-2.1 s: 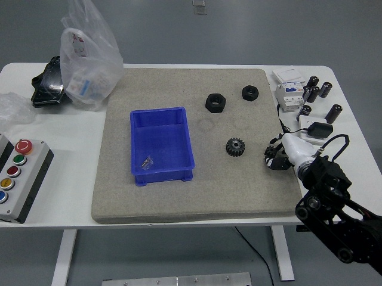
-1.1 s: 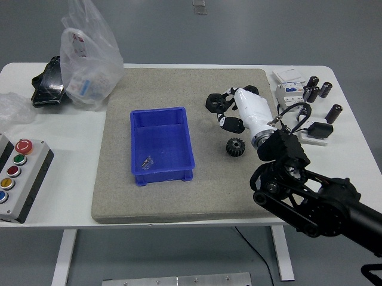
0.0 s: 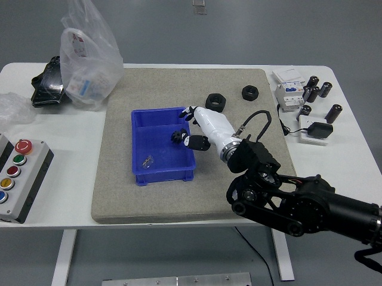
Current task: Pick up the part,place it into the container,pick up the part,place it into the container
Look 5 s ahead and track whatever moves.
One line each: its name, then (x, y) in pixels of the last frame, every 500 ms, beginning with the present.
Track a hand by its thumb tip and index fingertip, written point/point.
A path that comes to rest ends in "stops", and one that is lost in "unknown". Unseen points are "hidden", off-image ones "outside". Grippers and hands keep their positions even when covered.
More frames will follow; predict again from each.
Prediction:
small black gear: (177, 137) (169, 150) stops
large black gear: hidden (235, 147) (235, 147) (249, 147) (251, 143) (251, 142) (249, 145) (248, 148) (246, 150) (246, 148) (239, 141)
white and black robot hand: (182, 133)/(180, 116) (200, 123)/(198, 108) (214, 148)/(219, 117) (224, 160)/(231, 129) (233, 150)/(234, 133) (241, 144)/(238, 135) (240, 149)/(238, 133) (239, 152)/(239, 127) (241, 159)/(240, 133) (246, 157)/(243, 134) (238, 146)/(237, 128)

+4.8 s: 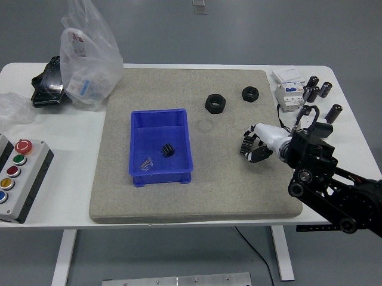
large black gear: (247, 145) (228, 136) (227, 136) (226, 136) (226, 136) (226, 135) (226, 139) (226, 141) (226, 141) (226, 141) (213, 123)
white and black robot hand: (246, 154)/(245, 135) (226, 133)/(224, 119) (220, 133)/(223, 105) (218, 139)/(225, 103) (220, 147)/(228, 118) (221, 140)/(226, 123) (209, 126)/(212, 114) (205, 125)/(207, 107) (217, 146)/(226, 111) (223, 149)/(229, 129) (210, 133)/(215, 112)

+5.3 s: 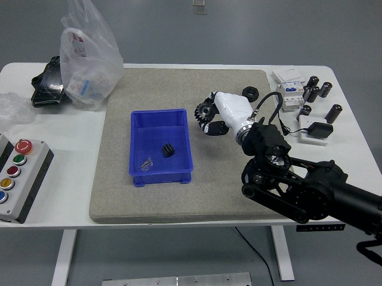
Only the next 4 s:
large black gear: (205, 113) (181, 119) (167, 124) stops
white and black robot hand: (202, 124)/(207, 101) (180, 132)/(181, 107) (171, 134)/(168, 109) (198, 120)/(196, 97) (258, 105)/(263, 89) (305, 104)/(308, 92) (334, 121)/(328, 104) (347, 119)/(340, 106) (353, 117)/(346, 105)

